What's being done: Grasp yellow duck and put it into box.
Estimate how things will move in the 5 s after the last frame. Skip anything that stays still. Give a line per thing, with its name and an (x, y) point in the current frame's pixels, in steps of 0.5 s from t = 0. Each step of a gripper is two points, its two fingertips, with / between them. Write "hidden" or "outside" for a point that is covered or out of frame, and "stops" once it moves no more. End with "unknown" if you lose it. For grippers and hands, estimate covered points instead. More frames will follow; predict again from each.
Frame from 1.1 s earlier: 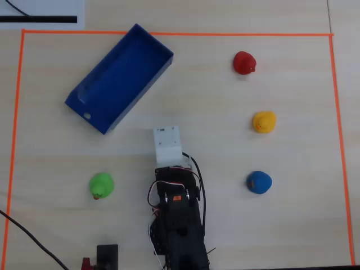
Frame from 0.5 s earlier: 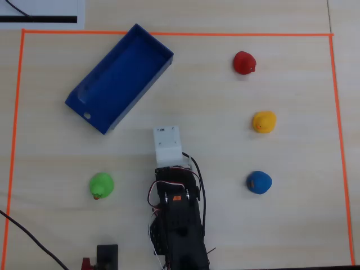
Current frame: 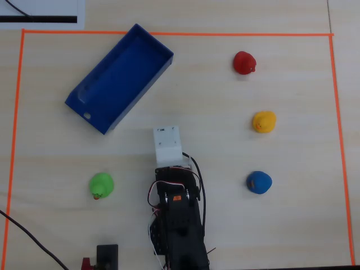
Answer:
yellow duck: (264, 122) (264, 122) (264, 122) (264, 122) (264, 122) (264, 122) (264, 122) (264, 121) hidden (228, 100) (174, 100)
gripper: (172, 168)/(172, 168) (172, 168)/(172, 168) (172, 168)/(172, 168) (175, 168)/(175, 168) (194, 111)/(194, 111) (271, 115)/(270, 114) (269, 128)/(259, 113) (274, 118)/(265, 106) (277, 117)/(276, 116) (246, 73)/(244, 72) (153, 96)/(151, 96)

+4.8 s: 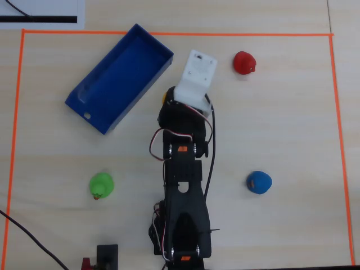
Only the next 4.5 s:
yellow duck: (174, 100) hidden hidden (125, 92) stops
gripper: (182, 89)/(181, 88) (120, 78)/(118, 77) (116, 71)/(114, 71) (141, 60)/(123, 57) (177, 91)/(177, 91) (169, 160)/(169, 160) (170, 167)/(170, 167) stops

